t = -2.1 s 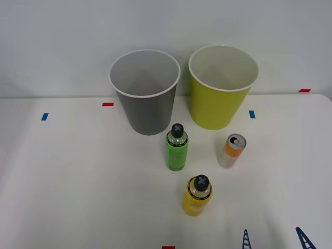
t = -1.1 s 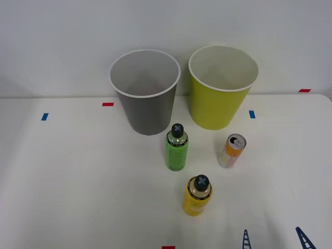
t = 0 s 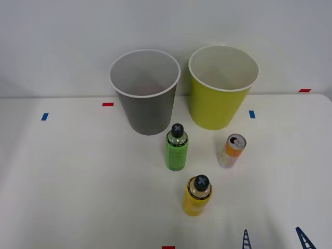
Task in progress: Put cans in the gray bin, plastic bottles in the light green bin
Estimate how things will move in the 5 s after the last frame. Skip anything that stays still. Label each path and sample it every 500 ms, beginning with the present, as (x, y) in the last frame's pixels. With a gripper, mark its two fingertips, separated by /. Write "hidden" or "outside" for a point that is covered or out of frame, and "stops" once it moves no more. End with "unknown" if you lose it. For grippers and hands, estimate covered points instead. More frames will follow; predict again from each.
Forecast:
robot's right gripper: (248, 233)/(296, 230) (248, 233)/(296, 230) (251, 223)/(297, 225) (247, 209)/(289, 210) (237, 189)/(276, 188) (227, 170)/(262, 168) (218, 155)/(251, 152) (212, 144)/(243, 140) (210, 140)/(241, 136) (217, 138)/(232, 136) (224, 135)/(226, 135)

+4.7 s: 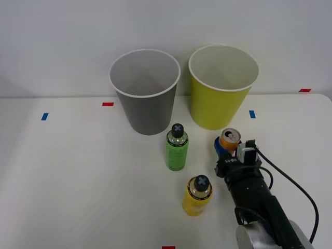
orange and white can: (227, 146) (231, 147) (237, 150) (245, 156) (238, 145) (231, 133) (217, 102) (202, 66) (189, 39) (174, 31) (155, 33)
robot's right gripper: (222, 137)/(227, 136) (227, 136)/(229, 135) (232, 139)/(234, 139) (246, 150)/(248, 150) (239, 149)/(241, 148) (223, 124)/(225, 123) (206, 90)/(208, 89) (194, 54)/(196, 53) (181, 20)/(183, 19) (164, 19)/(166, 18) (145, 25)/(148, 24)

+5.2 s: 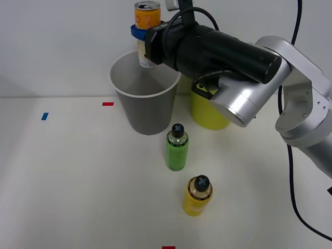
orange and white can: (148, 34) (141, 38) (143, 46) (135, 79) hidden hidden hidden hidden hidden hidden hidden
robot's right gripper: (139, 25)/(142, 24) (134, 32)/(136, 31) (129, 33)/(147, 28) (122, 28)/(157, 18) (127, 33)/(162, 21) (159, 35)/(195, 25) (211, 61)/(248, 56) (245, 87)/(282, 93) (259, 120)/(296, 129) (262, 159)/(303, 164) (266, 179)/(313, 180)

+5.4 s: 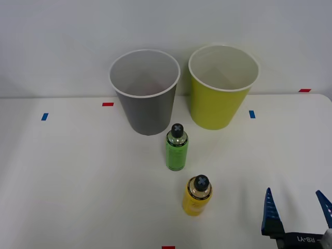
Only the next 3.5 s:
robot's right gripper: (271, 192)/(317, 194) (261, 204)/(306, 202) (246, 216)/(289, 207) (236, 224)/(277, 216) (235, 224)/(275, 221) stops

